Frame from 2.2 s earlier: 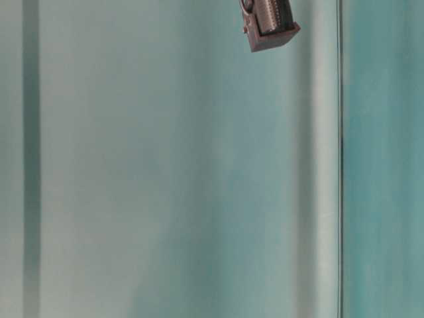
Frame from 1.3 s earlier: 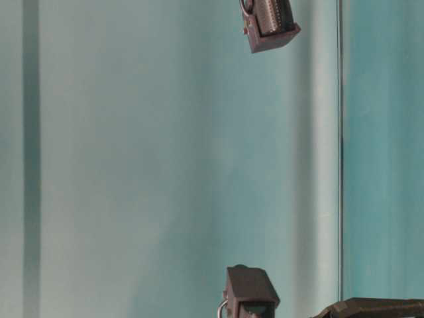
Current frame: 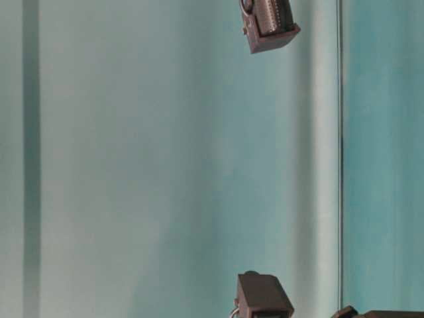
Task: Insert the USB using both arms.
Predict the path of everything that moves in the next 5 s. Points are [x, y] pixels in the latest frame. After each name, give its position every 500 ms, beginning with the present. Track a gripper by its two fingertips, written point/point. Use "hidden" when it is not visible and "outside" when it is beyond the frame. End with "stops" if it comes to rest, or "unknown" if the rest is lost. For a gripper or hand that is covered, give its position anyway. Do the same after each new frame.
black USB plug with metal tip: hidden hidden hidden [419, 2] [359, 25] [267, 57] [230, 62] [234, 86] [238, 107] [243, 121] [250, 131]
black USB extension socket: hidden hidden hidden [396, 303] [336, 303] [249, 296] [241, 250] [240, 207] [252, 186] [254, 177] [257, 174]
left gripper: outside outside outside [394, 311]/[406, 314] [330, 310]/[348, 311] [238, 301]/[264, 299] [231, 256]/[257, 254] [228, 212]/[256, 211] [239, 191]/[267, 190] [242, 181]/[270, 180] [244, 177]/[273, 177]
right gripper: outside outside outside outside outside [265, 54]/[277, 47] [224, 62]/[239, 55] [227, 87]/[243, 81] [230, 108]/[247, 101] [235, 122]/[254, 116] [241, 133]/[261, 126]

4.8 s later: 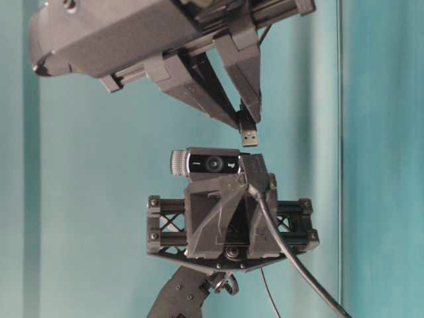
black USB plug with metal tip: [247, 127] [254, 138] [255, 139] [255, 141] [255, 144] [261, 141] [270, 137] [274, 139] [276, 142] [272, 143] [270, 139]
black USB extension socket: [256, 174] [259, 173] [259, 175] [259, 172] [259, 170] [262, 182] [272, 194] [282, 185] [288, 181] [281, 177] [278, 166]
left gripper: [243, 178]/[272, 178] [246, 177]/[274, 176] [246, 178]/[274, 178] [245, 176]/[274, 176] [245, 174]/[274, 174] [248, 186]/[278, 187] [258, 197]/[287, 199] [268, 187]/[297, 189] [275, 184]/[304, 185] [268, 178]/[296, 180] [264, 167]/[292, 169]
right gripper: [238, 129]/[258, 121] [245, 140]/[265, 133] [246, 140]/[266, 134] [246, 144]/[267, 137] [246, 147]/[267, 140] [252, 143]/[273, 136] [260, 138]/[281, 131] [263, 140]/[284, 133] [266, 143]/[287, 136] [263, 145]/[283, 138] [262, 143]/[282, 137]

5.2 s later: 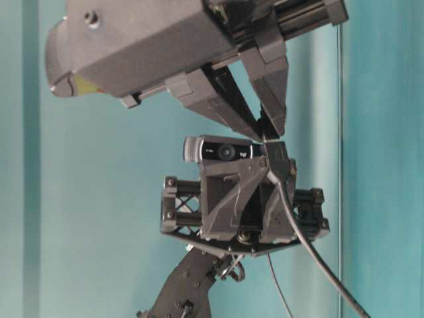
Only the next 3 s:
black USB plug with metal tip: [269, 136] [270, 131] [285, 127] [341, 138] hidden hidden hidden
black USB extension socket: [278, 162] [276, 156] [289, 153] [344, 165] hidden hidden hidden
left gripper: [264, 162]/[291, 164] [262, 154]/[290, 156] [277, 151]/[301, 155] [357, 159]/[364, 169] [423, 147]/[423, 156] [423, 150]/[423, 156] [327, 180]/[330, 185]
right gripper: [262, 141]/[282, 136] [262, 139]/[286, 134] [253, 131]/[294, 123] [209, 103]/[255, 106] [190, 77]/[223, 92] [191, 74]/[225, 89] [221, 76]/[239, 85]

